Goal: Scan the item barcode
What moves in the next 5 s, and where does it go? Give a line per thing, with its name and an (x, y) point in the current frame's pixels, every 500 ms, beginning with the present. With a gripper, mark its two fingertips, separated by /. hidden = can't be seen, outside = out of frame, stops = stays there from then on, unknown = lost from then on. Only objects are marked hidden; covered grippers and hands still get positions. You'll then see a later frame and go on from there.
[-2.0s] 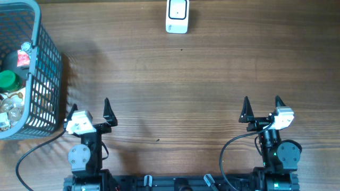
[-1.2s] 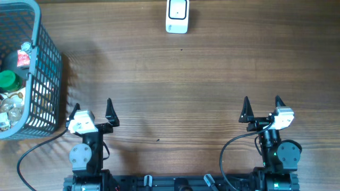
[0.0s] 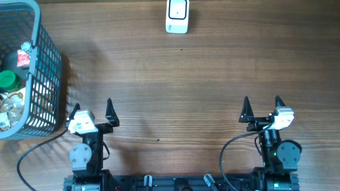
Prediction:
robot's left gripper: (80, 104)/(108, 99) (80, 104)/(108, 99) (80, 104)/(108, 99) (79, 104)/(108, 99) (84, 103)/(112, 100) (83, 94)/(112, 92) (93, 79)/(120, 77) (64, 58)/(93, 48) outside/(18, 43) outside (1, 52)/(26, 34)

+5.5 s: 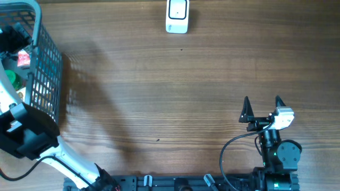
blue mouthwash bottle: (35, 57) (36, 58) (37, 59) (39, 60) (39, 60) (39, 61) (39, 66) (38, 71) stops
robot's left gripper: (6, 54)/(30, 38) (17, 60)/(39, 45) (23, 60)/(43, 45) (30, 61)/(46, 48) (36, 57)/(43, 51) (36, 59)/(42, 53) (9, 58)/(16, 51) (6, 69)/(25, 48) (28, 91)/(42, 68) (11, 101)/(24, 76) (3, 95)/(14, 71)

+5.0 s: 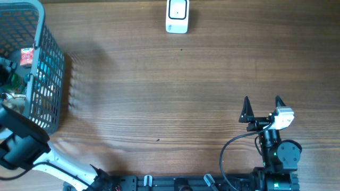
green-lidded jar: (11, 81) (11, 81) (12, 81) (10, 77) (3, 60) (26, 33) (80, 13) (115, 24) (140, 48) (148, 58) (147, 59)
robot's left gripper: (3, 95)/(14, 71) (5, 94)/(15, 70) (8, 88)/(14, 74) (8, 88)/(14, 74) outside (13, 39)/(20, 22) (75, 19)/(86, 6) (109, 27)/(121, 17) (134, 50)/(147, 42) (140, 56)/(154, 49) (137, 64)/(159, 55)

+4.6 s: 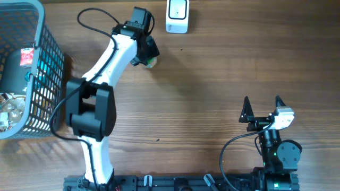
small red and white packet: (27, 57) (27, 57) hidden hidden (27, 57) (27, 57) (27, 57) (27, 57) hidden hidden (18, 58)
robot's left gripper: (141, 58)/(155, 53) (137, 66)/(159, 57) (45, 22)/outside outside (7, 80)/(30, 65) (4, 66)/(34, 65) (25, 81)/(49, 79) (26, 80)/(46, 79) (23, 75)/(36, 74) (23, 83)/(47, 77) (26, 86)/(49, 78)

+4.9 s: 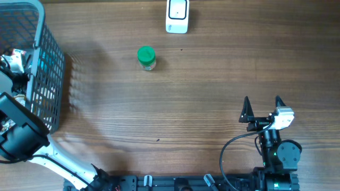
blue mouthwash bottle: (38, 71) (37, 70) (36, 69) (36, 69) (34, 68) (21, 54) (3, 37) (33, 22) (96, 18) (141, 36) (160, 66)
robot's left gripper: (26, 86)/(48, 78) (26, 79)/(50, 77) (33, 72)/(53, 75) (36, 73)/(51, 74) (35, 75)/(50, 74) (14, 61)/(32, 59) outside/(14, 43) (14, 30)/(34, 29) (95, 20)/(110, 26) (155, 43)/(167, 53) (170, 74)/(181, 82)

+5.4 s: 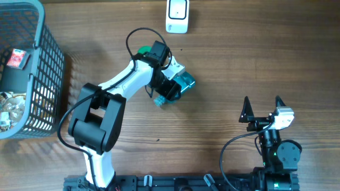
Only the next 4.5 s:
small red and white packet: (18, 59) hidden hidden hidden hidden hidden hidden hidden (127, 49) (142, 85)
robot's left gripper: (167, 87)/(180, 96) (161, 67)/(181, 82) outside/(3, 45) (1, 73)/(15, 50) (13, 69)/(26, 49) (15, 67)/(25, 50) (18, 70)/(25, 59) outside (99, 47)/(116, 40) (138, 82)/(154, 77)

